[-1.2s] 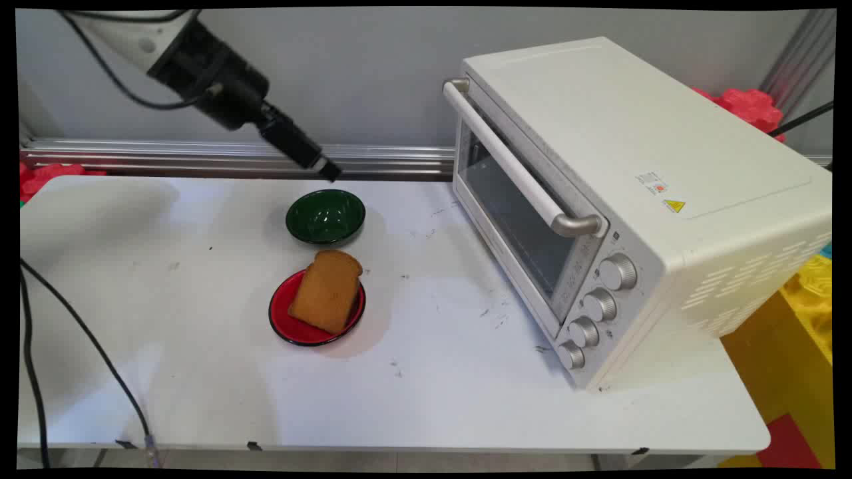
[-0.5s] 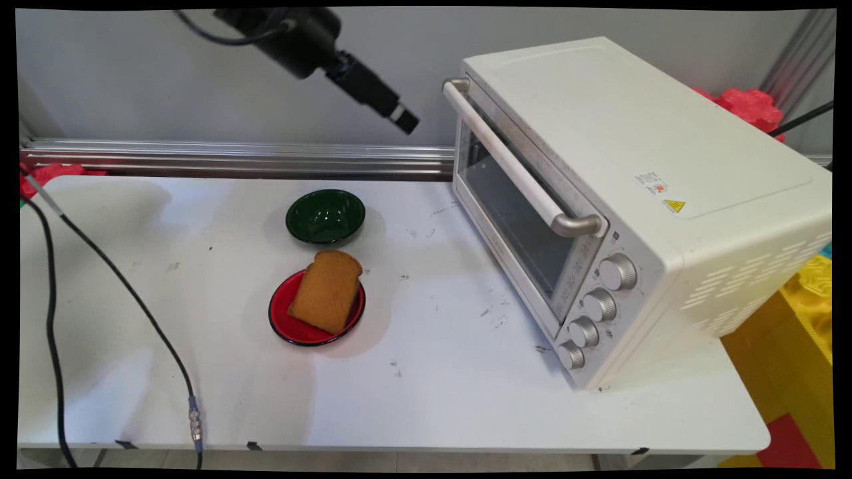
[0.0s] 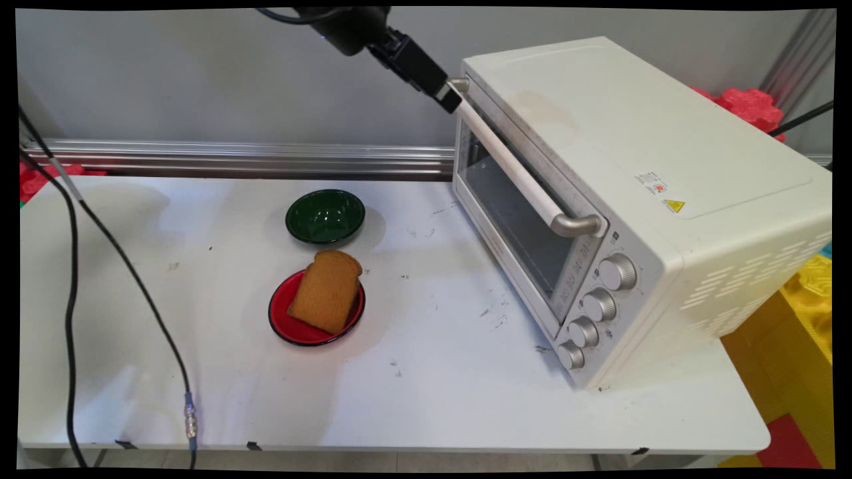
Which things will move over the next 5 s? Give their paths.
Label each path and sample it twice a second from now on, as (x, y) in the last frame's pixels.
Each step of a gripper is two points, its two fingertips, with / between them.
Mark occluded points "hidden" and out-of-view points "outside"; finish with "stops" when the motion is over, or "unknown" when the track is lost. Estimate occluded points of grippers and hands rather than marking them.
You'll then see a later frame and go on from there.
black robot gripper: (451, 110)/(459, 101) (464, 111)/(471, 102) (477, 111)/(482, 103) (486, 111)/(491, 104) (486, 114)/(490, 107) (494, 122)/(498, 115) (505, 129)/(509, 122) (509, 134)/(513, 128) (507, 140)/(511, 133) (497, 148)/(501, 141) (481, 159)/(485, 152)

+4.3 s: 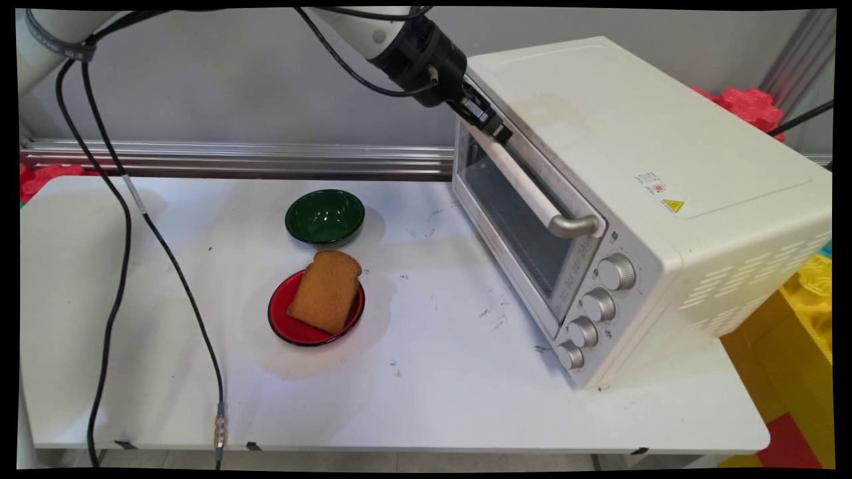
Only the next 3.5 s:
toaster oven glass door with handle: (514, 198) (505, 202) (496, 206) (484, 212) (472, 219) (460, 227) (450, 235) (445, 242)
black robot gripper: (505, 142)/(509, 136) (488, 154)/(492, 147) (472, 165)/(476, 158) (451, 182)/(457, 175) (434, 198)/(438, 191) (418, 217)/(422, 210) (404, 232)/(408, 225) (393, 243)/(397, 237)

